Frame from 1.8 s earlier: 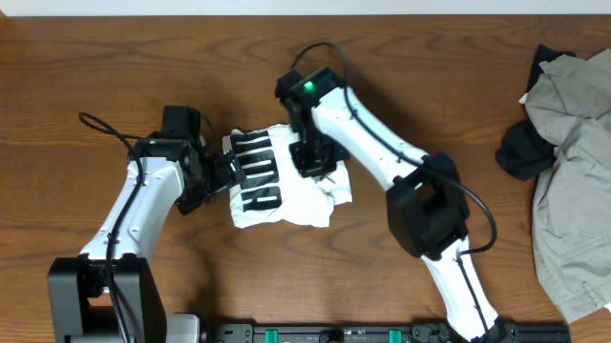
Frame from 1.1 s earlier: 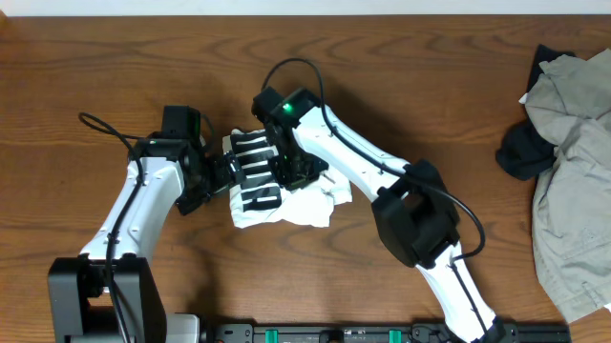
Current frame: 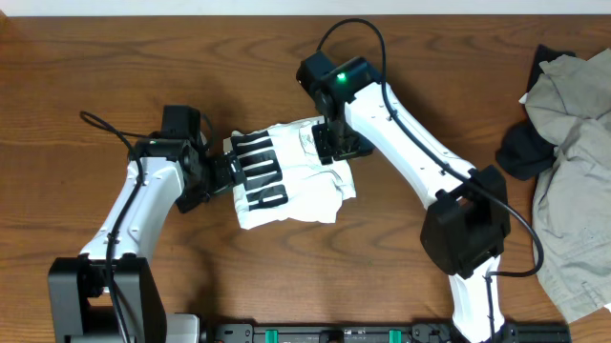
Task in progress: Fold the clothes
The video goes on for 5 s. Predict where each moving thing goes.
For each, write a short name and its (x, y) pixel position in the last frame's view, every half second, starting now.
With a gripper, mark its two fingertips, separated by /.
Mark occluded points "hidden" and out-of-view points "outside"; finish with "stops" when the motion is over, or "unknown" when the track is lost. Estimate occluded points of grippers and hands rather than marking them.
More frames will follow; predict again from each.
white shirt with black lettering: (291, 172) (291, 172) (291, 172) (291, 172) (291, 172) (291, 172) (291, 165) (273, 142) (224, 109) (185, 92) (166, 82)
robot's left gripper: (203, 194)/(242, 176) (223, 179)/(262, 172) (279, 169)/(280, 169) (282, 179)/(282, 179) (285, 158)/(286, 158) (282, 159)/(283, 159) (284, 158)/(285, 158) (270, 128)/(270, 128) (196, 106)/(196, 106) (175, 79)/(176, 79) (147, 83)/(147, 83)
robot's right gripper: (330, 160)/(354, 155) (382, 126)/(427, 132) (420, 115)/(465, 128) (424, 116)/(470, 129) stops

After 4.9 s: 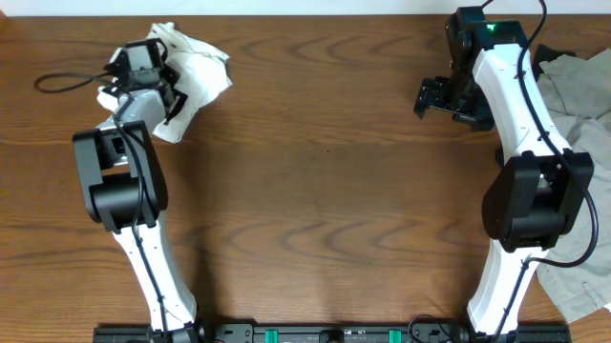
white shirt with black lettering: (168, 82) (157, 80) (154, 76) (151, 72) (149, 68) (152, 65) (156, 65) stops
robot's left gripper: (152, 82)/(152, 81) (141, 84)/(141, 83) (138, 81)/(138, 81) (136, 78)/(136, 78) (135, 71)/(135, 70) (140, 70)/(140, 70) (145, 66)/(144, 63) (142, 61)/(146, 41) (159, 48)/(160, 47) (176, 68)/(177, 68) (178, 72)/(178, 72)

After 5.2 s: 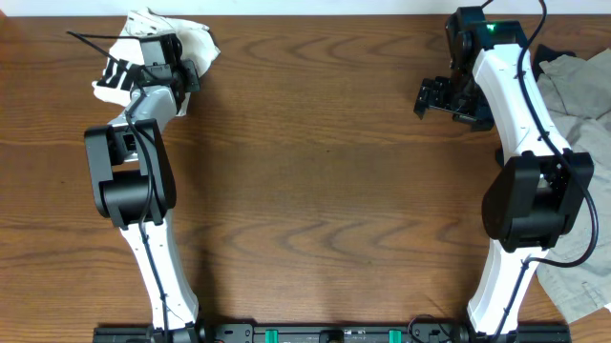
robot's left gripper: (178, 71)/(179, 71) (186, 64)/(186, 64) (187, 60)/(187, 59) (169, 62)/(197, 42) (145, 21)/(151, 16) (95, 87)/(96, 86) (97, 72)/(98, 71) (105, 80)/(106, 80) (111, 91)/(111, 90) (112, 93)/(113, 93) (105, 98)/(109, 95)

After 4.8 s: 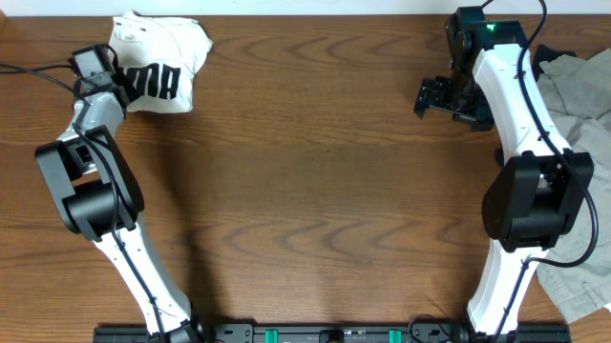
robot's left gripper: (109, 96)/(110, 96) (91, 98)/(102, 92) (153, 77)/(178, 67) (178, 85)/(185, 83) (181, 93)/(182, 93) (182, 98)/(183, 97) (185, 101)/(186, 101) (187, 99)/(188, 99) (188, 99)/(189, 99) (179, 87)/(186, 85) (159, 83)/(199, 63)

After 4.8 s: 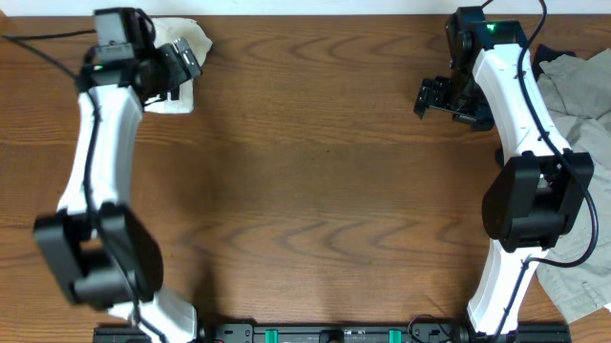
robot's left gripper: (156, 77)/(195, 59) (152, 105)/(198, 86) (189, 155)/(243, 166) (185, 167)/(240, 181) (201, 170)/(253, 194) (194, 178)/(241, 188) (178, 183)/(223, 186) (171, 191)/(218, 190) (171, 191)/(221, 194) stops

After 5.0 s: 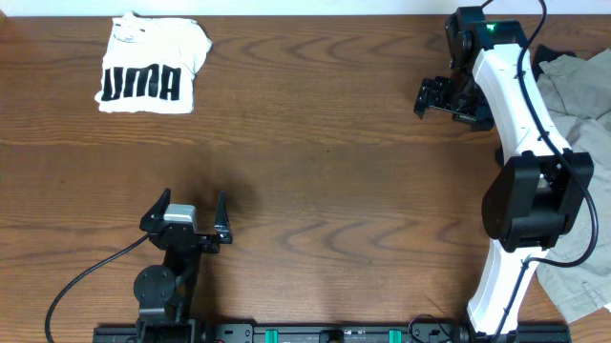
robot's right gripper: (424, 116)/(470, 129) (424, 116)/(470, 129) (415, 110)/(462, 121) (429, 98)/(488, 106) (451, 170)/(502, 182) (452, 189)/(499, 196) (462, 187)/(510, 194) stops

